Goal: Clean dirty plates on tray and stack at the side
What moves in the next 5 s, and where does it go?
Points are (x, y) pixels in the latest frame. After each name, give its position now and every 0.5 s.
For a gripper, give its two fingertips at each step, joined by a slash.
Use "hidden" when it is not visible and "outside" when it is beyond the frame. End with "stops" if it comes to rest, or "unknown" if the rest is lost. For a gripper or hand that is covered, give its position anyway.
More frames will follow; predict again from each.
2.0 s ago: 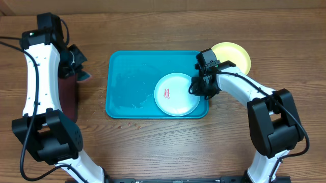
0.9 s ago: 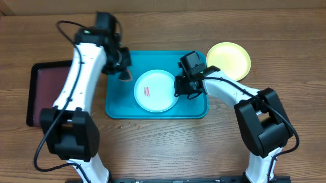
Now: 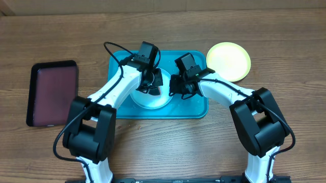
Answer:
green and red sponge: (154, 90) (148, 91) (147, 93) (149, 92) (142, 93) (140, 91) (148, 94) (142, 96) (135, 94) (134, 92) (133, 90)
robot's left gripper: (154, 83)/(154, 83) (148, 86)/(149, 85) (142, 89)/(143, 88) (155, 85)/(156, 85) (137, 90)/(138, 90) (135, 86)/(135, 86) (159, 91)/(159, 91) (136, 95)/(136, 95) (141, 82)/(142, 82) (159, 95)/(159, 95) (131, 87)/(131, 87)

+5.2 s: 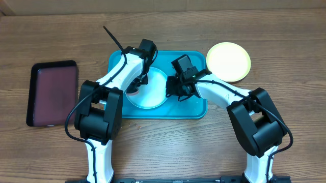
light blue plate: (147, 87) (147, 88) (148, 89) (148, 89) (148, 89) (151, 89) (154, 89) (157, 83) (162, 69) (154, 59) (173, 56)
green and red sponge: (133, 89) (102, 86) (71, 82) (54, 94) (63, 97) (62, 96) stops
robot's left gripper: (128, 83)/(128, 83) (127, 80)/(127, 80) (69, 76)/(69, 76) (47, 92)/(48, 92) (56, 97)/(63, 90) (48, 91)/(56, 83) (41, 89)/(61, 70) stops
robot's right gripper: (170, 90)/(170, 90) (171, 90)/(171, 90) (171, 90)/(171, 90) (171, 89)/(171, 89) (171, 89)/(171, 89) (171, 89)/(171, 89) (172, 89)/(172, 89) (185, 75)/(185, 75) (178, 58)/(178, 58) (164, 47)/(164, 47) (167, 46)/(167, 46)

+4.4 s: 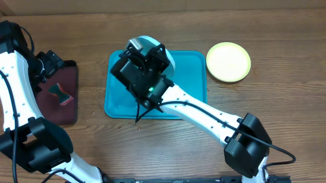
light blue plate: (151, 60) (170, 56) (193, 51) (222, 46) (232, 56) (226, 59) stops
robot's right gripper: (164, 47)/(164, 47) (165, 46)/(165, 46) (207, 48)/(207, 48) (254, 57)/(254, 57) (249, 67)/(250, 67) (237, 66)/(247, 73) (250, 59)/(266, 68) (255, 90)/(282, 102) (250, 104)/(277, 117) (248, 100)/(274, 113) (229, 108)/(254, 109)

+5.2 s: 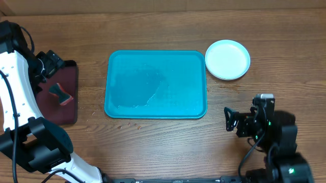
robot's left gripper: (43, 89)/(62, 69) (43, 89)/(62, 69) (43, 89)/(62, 69) (43, 89)/(62, 69) (43, 89)/(62, 69) (43, 89)/(62, 69) (43, 89)/(62, 69) (53, 86)/(75, 69) (62, 85)/(88, 72) (71, 114)/(97, 102) (74, 119)/(100, 110)
robot's right gripper: (225, 109)/(250, 108) (226, 111)/(251, 106) (227, 106)/(252, 102) (232, 104)/(257, 101) stops

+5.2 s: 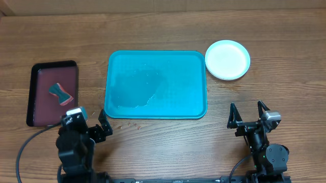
robot's left gripper: (75, 119)/(102, 111) (82, 105)/(109, 102) (87, 108)/(112, 105) (89, 108)/(114, 106) stops

